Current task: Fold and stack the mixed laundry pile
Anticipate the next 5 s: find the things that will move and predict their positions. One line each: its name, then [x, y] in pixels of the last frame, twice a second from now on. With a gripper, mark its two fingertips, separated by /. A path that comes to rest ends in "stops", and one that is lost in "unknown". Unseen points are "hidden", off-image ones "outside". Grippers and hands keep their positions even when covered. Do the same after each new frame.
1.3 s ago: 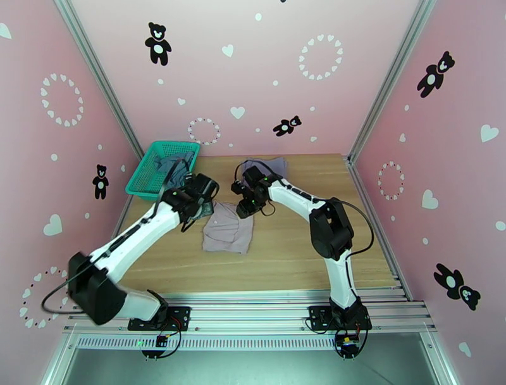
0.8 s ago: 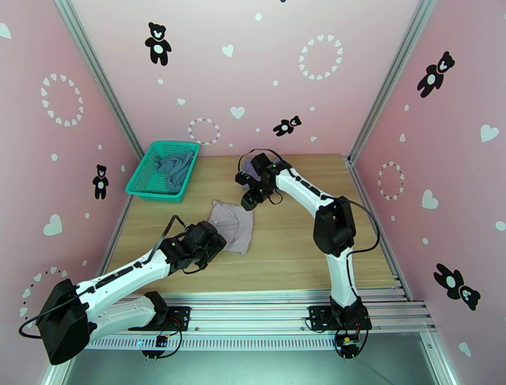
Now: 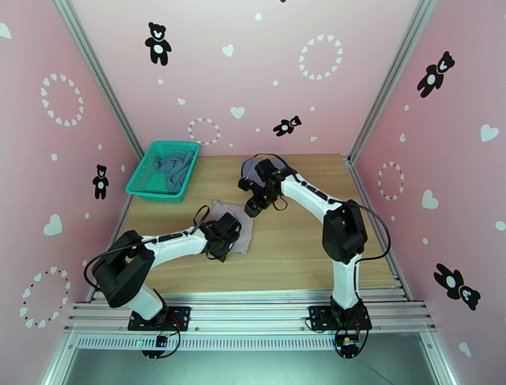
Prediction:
light pink folded garment: [229, 228] [232, 228] [234, 227] [236, 227] [236, 227] [236, 227] [234, 226] [238, 206] [251, 175] [260, 170] [262, 172]
left gripper: [221, 253]/[229, 246] [223, 249]/[229, 244] [224, 246]/[229, 243] [225, 243]/[229, 242] [226, 243]/[229, 241] [226, 242]/[229, 241] [223, 241]/[226, 240] [226, 216]/[228, 215] [239, 176]/[241, 175] [245, 168]/[248, 167] [249, 170]/[252, 168]
right gripper: [246, 210]/[254, 216] [244, 211]/[251, 217] [241, 213]/[248, 218] [239, 214]/[246, 219] [238, 212]/[246, 217] [240, 211]/[246, 215] [244, 213]/[247, 215] [250, 198]/[252, 200] [263, 170]/[264, 173] [272, 165]/[274, 167] [275, 168]/[277, 172]

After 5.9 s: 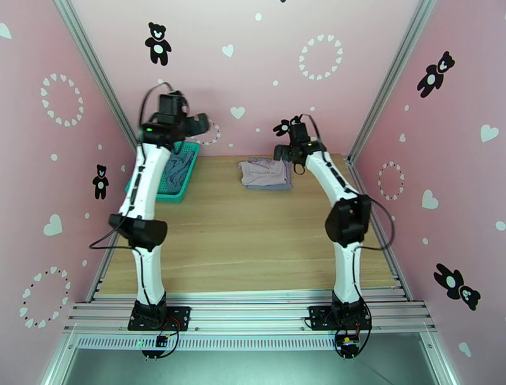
blue sleeveless top: [175, 170] [175, 170] [175, 171] [184, 183] [210, 212] [223, 219] [226, 228] [225, 232] [225, 232] [223, 232] [234, 195]
left gripper: [203, 132]/[208, 121] [168, 177]/[179, 170] [171, 180]/[173, 178] [186, 157]/[187, 154] [210, 165]/[212, 163] [219, 214]/[222, 212] [212, 231]/[219, 226] [202, 233]/[211, 226] [201, 235]/[204, 232] [198, 234]/[201, 231] [180, 188]/[182, 185]
right gripper: [276, 150]/[279, 159] [277, 179]/[279, 189] [272, 198]/[274, 208] [283, 202]/[286, 213] [288, 212]/[290, 223] [272, 224]/[276, 235] [248, 226]/[252, 235] [233, 220]/[238, 229] [235, 224]/[237, 227] [239, 224]/[241, 227] [304, 180]/[304, 183]

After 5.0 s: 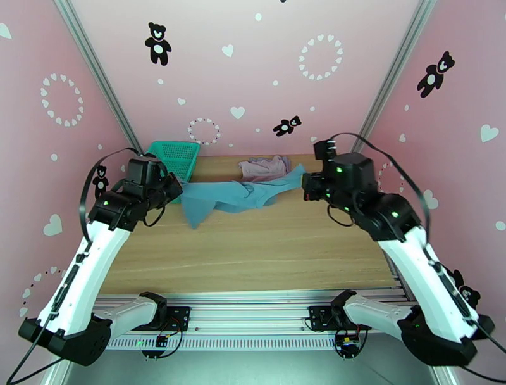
blue sleeveless top: [234, 195] [247, 209] [251, 189] [251, 228] [247, 261] [248, 247] [248, 235] stops
left gripper: [180, 188]/[182, 185] [184, 181]/[185, 179] [185, 171]/[187, 169] [162, 202]/[164, 199] [186, 225]/[188, 223] [202, 215]/[204, 213] [205, 204]/[208, 202] [203, 196]/[213, 192] [202, 201]/[213, 196] [202, 202]/[208, 199] [201, 199]/[210, 195]
right gripper: [304, 180]/[304, 183] [317, 177]/[318, 180] [318, 173]/[318, 176] [339, 207]/[339, 211] [314, 224]/[315, 226] [303, 210]/[305, 212] [299, 200]/[303, 202] [282, 193]/[289, 198] [264, 205]/[272, 211] [261, 208]/[269, 214] [259, 212]/[266, 218]

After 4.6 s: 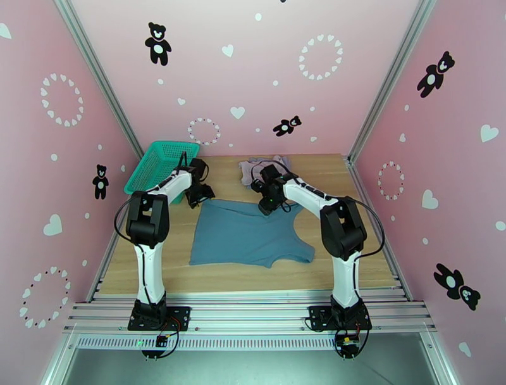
left gripper: [202, 201]/[206, 199] [201, 200]/[210, 196] [201, 202]/[209, 198] [201, 198]/[209, 194] [201, 202]/[210, 198] [201, 200]/[208, 196] [202, 204]/[208, 200] [204, 202]/[208, 200] [206, 200]/[208, 199] [204, 208]/[206, 207] [202, 216]/[205, 215]
right gripper: [261, 208]/[269, 214] [259, 213]/[266, 218] [260, 216]/[264, 219] [262, 215]/[264, 218] [262, 215]/[264, 218] [262, 215]/[264, 218] [262, 215]/[264, 218] [263, 214]/[265, 216] [264, 212]/[266, 215] [266, 216]/[269, 219] [267, 220]/[271, 223]

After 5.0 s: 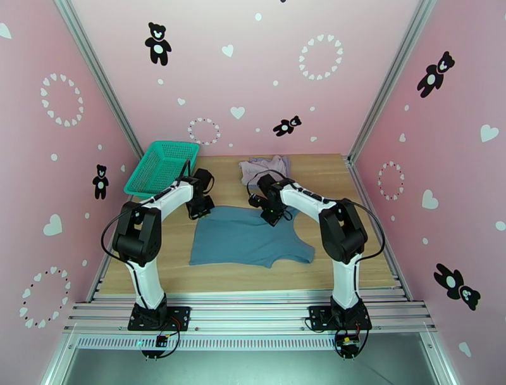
left gripper: [202, 216]/[205, 215] [202, 215]/[208, 212] [202, 215]/[212, 210] [200, 211]/[211, 206] [192, 232]/[202, 226] [185, 262]/[196, 254] [188, 265]/[198, 257] [192, 261]/[195, 259] [192, 261]/[195, 259] [194, 247]/[197, 244] [194, 240]/[197, 238]
right gripper: [267, 220]/[271, 223] [276, 214]/[283, 216] [285, 208]/[294, 209] [296, 209]/[304, 210] [279, 215]/[288, 222] [274, 233]/[284, 239] [274, 234]/[283, 240] [259, 265]/[268, 272] [259, 267]/[266, 271] [259, 261]/[263, 264] [261, 254]/[264, 256]

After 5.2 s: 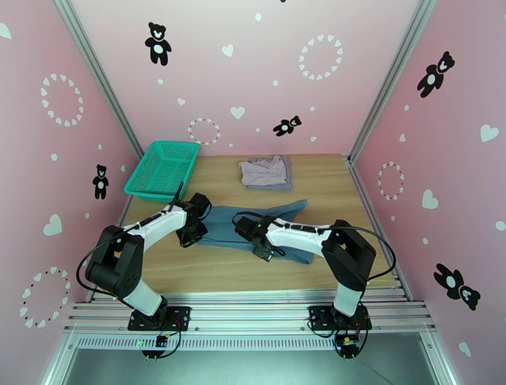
left gripper: [194, 240]/[196, 238] [195, 236]/[197, 234] [194, 234]/[199, 230] [191, 233]/[201, 227] [187, 235]/[198, 228] [190, 238]/[201, 231] [193, 237]/[203, 231] [195, 231]/[204, 225] [192, 228]/[202, 222] [191, 231]/[201, 224] [191, 238]/[201, 231]
right gripper: [263, 251]/[265, 253] [264, 245]/[266, 247] [265, 239]/[268, 241] [266, 234]/[270, 237] [263, 231]/[270, 236] [264, 227]/[271, 232] [265, 227]/[273, 232] [263, 228]/[271, 233] [251, 233]/[259, 239] [237, 234]/[244, 240] [220, 232]/[228, 238]

